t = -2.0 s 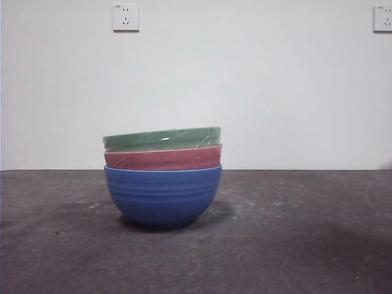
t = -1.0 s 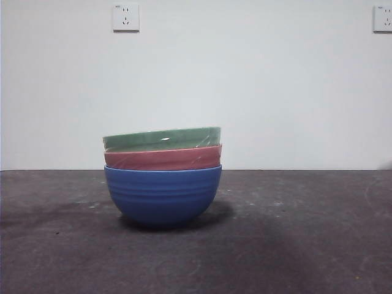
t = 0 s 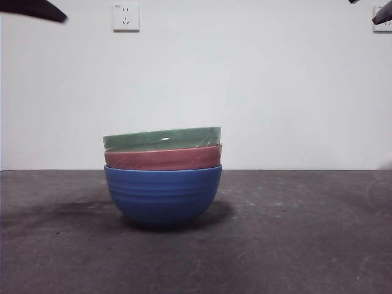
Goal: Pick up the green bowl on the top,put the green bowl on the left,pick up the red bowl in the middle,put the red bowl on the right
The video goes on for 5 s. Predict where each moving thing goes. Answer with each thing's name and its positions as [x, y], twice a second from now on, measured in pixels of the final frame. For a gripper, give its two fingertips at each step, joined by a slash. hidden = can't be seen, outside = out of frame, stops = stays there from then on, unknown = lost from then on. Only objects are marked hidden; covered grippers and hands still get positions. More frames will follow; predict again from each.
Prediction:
green bowl: [163, 160] [163, 160] [163, 160] [161, 152] [131, 100] [28, 91] [28, 205] [31, 211] stops
left gripper: [66, 20]/[69, 0] [138, 69]/[158, 46] [159, 129]/[179, 125] [165, 132]/[172, 135] [150, 72]/[157, 75] [44, 61]/[51, 64] [44, 184]/[52, 189] [55, 107]/[84, 104] outside outside outside
right gripper: [352, 2]/[374, 23] [348, 3]/[370, 24] [347, 4]/[370, 24] [347, 4]/[370, 24] [347, 4]/[370, 25] [347, 5]/[370, 25] [345, 12]/[368, 32] [299, 2]/[322, 26] [169, 40]/[196, 61] [113, 141]/[139, 142] [127, 162]/[138, 159]

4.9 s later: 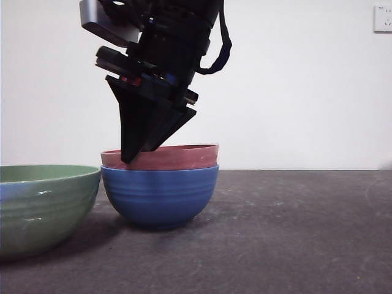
red bowl: [160, 178] [162, 178] [174, 130] [306, 101] [316, 183] [313, 195] stops
right gripper: [126, 162]/[138, 159] [129, 162]/[135, 159] [139, 108]/[144, 104] [267, 85]/[272, 82] [269, 160]/[274, 156] [240, 97]/[265, 99] outside outside outside outside outside

